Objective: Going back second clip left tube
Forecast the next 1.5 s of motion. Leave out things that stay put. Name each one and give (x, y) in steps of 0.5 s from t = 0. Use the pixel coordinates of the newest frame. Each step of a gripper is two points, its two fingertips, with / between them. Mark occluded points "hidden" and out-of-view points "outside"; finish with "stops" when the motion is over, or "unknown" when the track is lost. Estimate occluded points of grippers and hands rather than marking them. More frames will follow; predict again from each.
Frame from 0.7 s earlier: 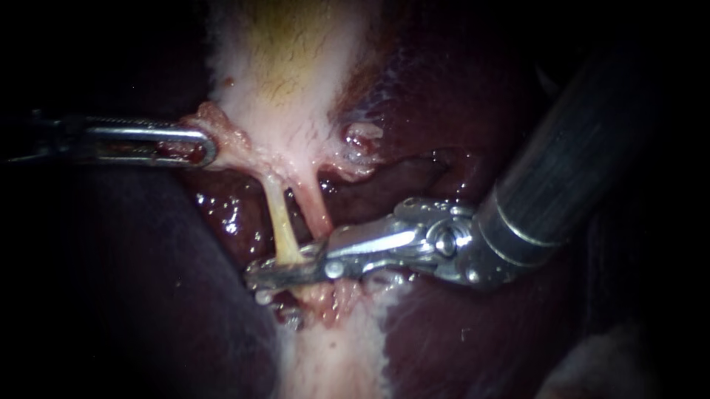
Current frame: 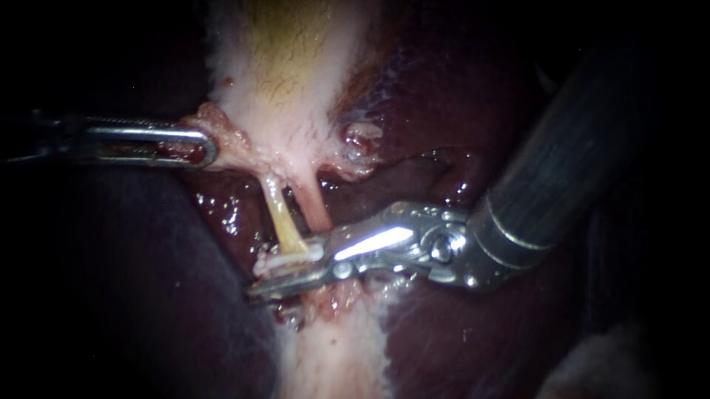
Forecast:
right gripper: (260, 255)/(248, 295) (291, 214)/(271, 276) (375, 209)/(367, 276) (425, 195)/(427, 265)

